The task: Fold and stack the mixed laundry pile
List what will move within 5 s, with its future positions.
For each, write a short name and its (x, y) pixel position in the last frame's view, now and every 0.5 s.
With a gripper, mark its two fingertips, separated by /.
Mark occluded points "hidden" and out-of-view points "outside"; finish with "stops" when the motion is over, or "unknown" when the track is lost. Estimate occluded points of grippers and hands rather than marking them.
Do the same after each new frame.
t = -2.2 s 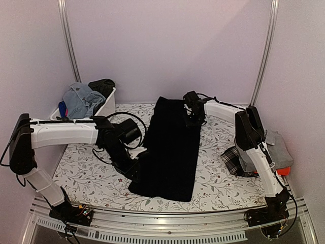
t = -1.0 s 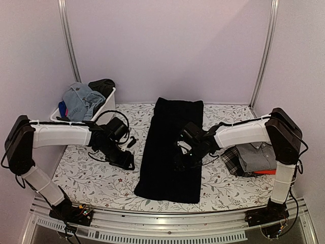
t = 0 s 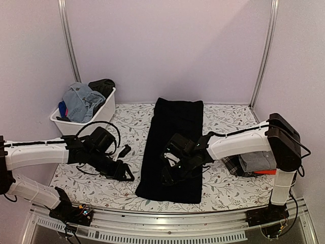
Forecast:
black T-shirt: (174, 147) (174, 147) (174, 147) (174, 147) (174, 147) (174, 147) (174, 147) (174, 147) (174, 147) (171, 153) (173, 145)
robot's left gripper: (127, 179)/(134, 180) (133, 188)/(143, 189) (125, 197)/(130, 197) (126, 184)/(134, 183) (132, 192)/(138, 191) (133, 200)/(133, 200) (131, 194)/(139, 193) (133, 195)/(139, 194) (137, 191)/(139, 191) (136, 195)/(136, 195) (147, 168)/(147, 168)
robot's right gripper: (161, 185)/(170, 184) (173, 190)/(182, 189) (178, 193)/(187, 193) (178, 191)/(190, 191) (192, 201)/(204, 203) (195, 205)/(195, 205) (198, 206)/(198, 206) (193, 200)/(203, 203) (191, 197)/(195, 198) (191, 204)/(192, 204) (188, 173)/(188, 174)

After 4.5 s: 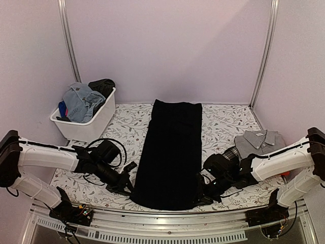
black T-shirt: (171, 154) (173, 145) (174, 137) (174, 134) stops
robot's left gripper: (136, 195)/(136, 195) (147, 168)/(147, 168) (152, 138)/(152, 138) (152, 130)/(152, 130) (147, 126)/(152, 121) (143, 127)/(148, 124) (155, 133)/(159, 131) (145, 127)/(150, 124) (147, 143)/(152, 141) (143, 163)/(147, 161) (135, 160)/(140, 157)
robot's right gripper: (191, 204)/(192, 204) (188, 173)/(188, 174) (194, 144)/(194, 144) (193, 133)/(193, 134) (190, 128)/(197, 134) (186, 129)/(190, 133) (183, 132)/(186, 135) (185, 120)/(189, 124) (179, 144)/(183, 148) (185, 158)/(189, 162) (195, 158)/(202, 163)

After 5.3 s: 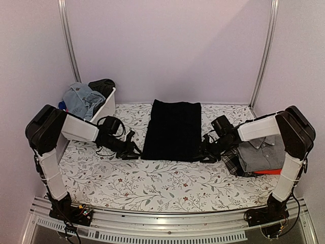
black T-shirt: (174, 132) (174, 132) (174, 132) (172, 140) (170, 148) (171, 143) (172, 135) (173, 133) (169, 147) (165, 155) (165, 151)
robot's left gripper: (138, 158)/(142, 155) (141, 158)/(144, 156) (142, 159)/(146, 157) (143, 161)/(143, 161) (132, 179)/(132, 179) (139, 139)/(139, 139) (147, 121)/(147, 121) (153, 122)/(153, 122) (145, 143)/(145, 143) (140, 136)/(140, 136) (141, 136)/(141, 136)
robot's right gripper: (194, 157)/(201, 161) (196, 158)/(202, 161) (197, 156)/(204, 160) (201, 161)/(201, 161) (198, 184)/(198, 184) (201, 148)/(201, 148) (199, 124)/(199, 124) (198, 122)/(198, 122) (195, 141)/(195, 141) (193, 134)/(193, 134) (192, 136)/(192, 136)

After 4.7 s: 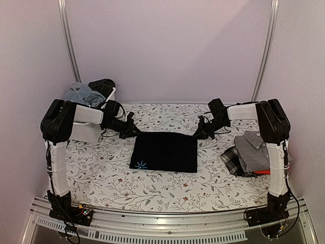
robot's left gripper: (141, 134)/(141, 134) (136, 132)/(142, 127) (143, 121)/(153, 117) (153, 133)/(163, 127) (145, 127)/(153, 121) (157, 162)/(165, 156) (142, 161)/(148, 154) (157, 122)/(169, 130) (191, 157)/(195, 168) (194, 159)/(197, 170) (195, 166)/(196, 167)
robot's right gripper: (193, 137)/(194, 137) (192, 130)/(197, 135) (181, 115)/(186, 121) (173, 132)/(177, 138) (175, 127)/(180, 135) (165, 160)/(171, 167) (182, 165)/(187, 173) (195, 139)/(202, 147) (205, 149)/(213, 158) (204, 154)/(212, 162) (204, 153)/(213, 162)

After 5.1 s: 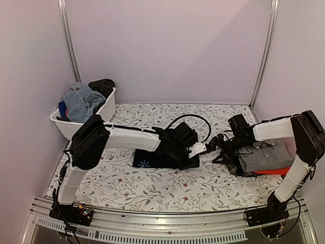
black T-shirt: (166, 149) (169, 148) (169, 148) (172, 146) (206, 129) (244, 109) (201, 133) (174, 154) (166, 157) (166, 157) (171, 165)
robot's left gripper: (195, 165)/(195, 165) (198, 153)/(198, 153) (198, 153)/(198, 153) (189, 148)/(194, 159) (158, 124)/(171, 134) (148, 129)/(160, 138) (131, 130)/(145, 137) (113, 128)/(128, 129) (125, 137)/(139, 139) (155, 160)/(167, 169) (116, 142)/(134, 147)
robot's right gripper: (202, 152)/(212, 162) (193, 148)/(201, 160) (186, 142)/(192, 152) (187, 141)/(187, 141) (203, 132)/(204, 132) (241, 91)/(241, 91) (188, 132)/(189, 131) (155, 163)/(158, 161) (158, 122)/(164, 124) (170, 145)/(175, 145) (178, 161)/(184, 161)

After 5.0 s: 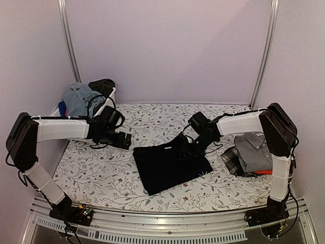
black T-shirt: (172, 166) (174, 170) (173, 170) (173, 170) (173, 170) (173, 170) (174, 170) (173, 171) (179, 169) (201, 164) (221, 161)
robot's left gripper: (113, 141)/(131, 144) (135, 152)/(149, 156) (138, 157)/(153, 160) (170, 148)/(179, 162) (200, 183)/(201, 196) (199, 185)/(199, 186) (202, 173)/(202, 173) (198, 179)/(198, 179) (194, 172)/(196, 182) (177, 151)/(185, 167) (173, 156)/(181, 172)
robot's right gripper: (179, 163)/(185, 163) (183, 158)/(191, 159) (199, 164)/(207, 167) (207, 165)/(214, 171) (210, 166)/(217, 173) (210, 168)/(218, 178) (199, 168)/(209, 180) (189, 160)/(194, 169) (192, 163)/(192, 163) (213, 146)/(214, 146) (241, 135)/(241, 136)

